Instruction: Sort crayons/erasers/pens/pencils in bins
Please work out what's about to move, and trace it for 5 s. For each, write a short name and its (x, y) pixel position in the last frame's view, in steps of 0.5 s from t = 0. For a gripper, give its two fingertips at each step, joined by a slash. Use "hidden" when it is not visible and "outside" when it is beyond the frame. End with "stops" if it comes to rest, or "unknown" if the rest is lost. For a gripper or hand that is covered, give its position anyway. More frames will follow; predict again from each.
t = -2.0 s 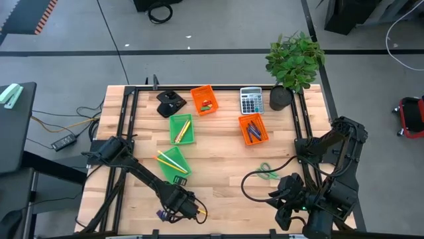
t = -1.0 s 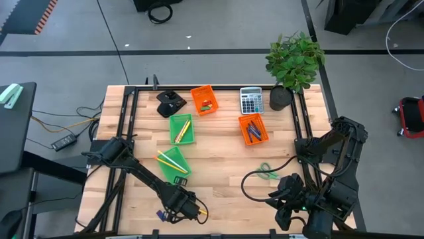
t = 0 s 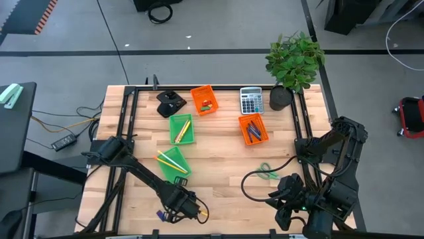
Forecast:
yellow pencil: (189, 206) (183, 203) (170, 163) (170, 165) (171, 164) (174, 160) (173, 160) (170, 163) stops
robot's left gripper: (178, 200)/(177, 202) (170, 196)/(169, 197) (156, 165)/(155, 167) (157, 153)/(157, 154) (159, 149)/(158, 150) (162, 146)/(161, 148) (160, 146)/(159, 147) (151, 144)/(150, 146) (156, 149)/(155, 152) (156, 149)/(155, 152) (153, 147)/(151, 153)
robot's right gripper: (266, 201)/(269, 195) (266, 201)/(269, 195) (265, 199)/(268, 194) (264, 200)/(267, 194) (265, 199)/(268, 193) (265, 198)/(268, 192) (265, 198)/(268, 192) (264, 197)/(267, 191) (260, 192)/(263, 187) (259, 191)/(262, 186) (258, 189)/(261, 183)

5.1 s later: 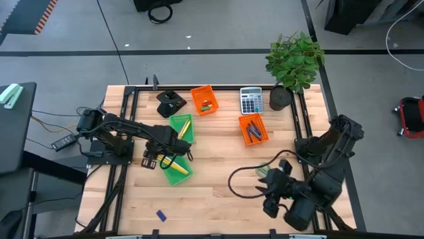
robot's left gripper: (151, 146)/(149, 153) (147, 153)/(150, 157) (154, 187)/(155, 189) (151, 205)/(153, 207) (158, 217)/(160, 220) (155, 218)/(156, 220) (157, 225)/(158, 226) (159, 228)/(160, 229) (157, 220)/(158, 222) (159, 222)/(159, 223) (156, 219)/(157, 222)
robot's right gripper: (256, 187)/(259, 180) (242, 155)/(246, 149) (239, 146)/(242, 140) (238, 160)/(240, 153) (247, 183)/(249, 176) (248, 183)/(249, 176) (243, 183)/(245, 177) (243, 185)/(245, 178) (249, 190)/(251, 184) (251, 193)/(254, 187) (253, 195)/(255, 189)

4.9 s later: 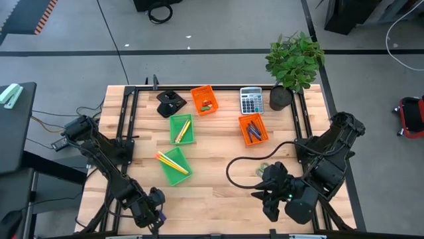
blue eraser: (161, 216) (161, 216) hidden hidden hidden hidden (180, 201) (202, 140) (201, 109) (203, 98) (202, 98)
robot's left gripper: (156, 220)/(157, 222) (156, 211)/(159, 215) (158, 214)/(161, 218) (160, 213)/(162, 217) (159, 215)/(159, 216) (162, 217)/(162, 217) (179, 205)/(179, 205) (199, 134)/(199, 134) (198, 97)/(198, 97) (203, 96)/(203, 96) (200, 94)/(204, 98)
robot's right gripper: (252, 194)/(254, 188) (254, 194)/(256, 188) (256, 196)/(258, 190) (256, 196)/(258, 190) (256, 196)/(258, 190) (257, 198)/(259, 191) (259, 200)/(261, 193) (253, 170)/(257, 165) (239, 131)/(244, 126) (238, 114)/(243, 110) (237, 117)/(242, 113)

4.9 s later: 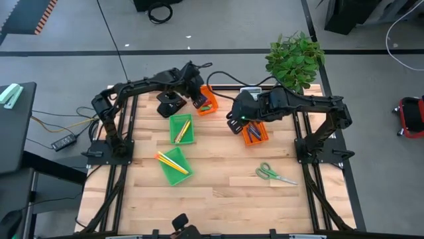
robot's left gripper: (201, 94)/(203, 98) (198, 92)/(203, 97) (208, 99)/(209, 101) (195, 105)/(195, 105) (179, 113)/(179, 113) (169, 119)/(170, 119) (168, 130)/(168, 130) stops
robot's right gripper: (237, 116)/(242, 112) (237, 117)/(242, 113) (244, 114)/(248, 110) (245, 113)/(247, 112) (250, 117)/(251, 117) (261, 119)/(262, 118) (264, 123)/(264, 123) (265, 127)/(265, 127) (264, 130)/(264, 130) (264, 136)/(264, 136) (264, 136)/(264, 135)

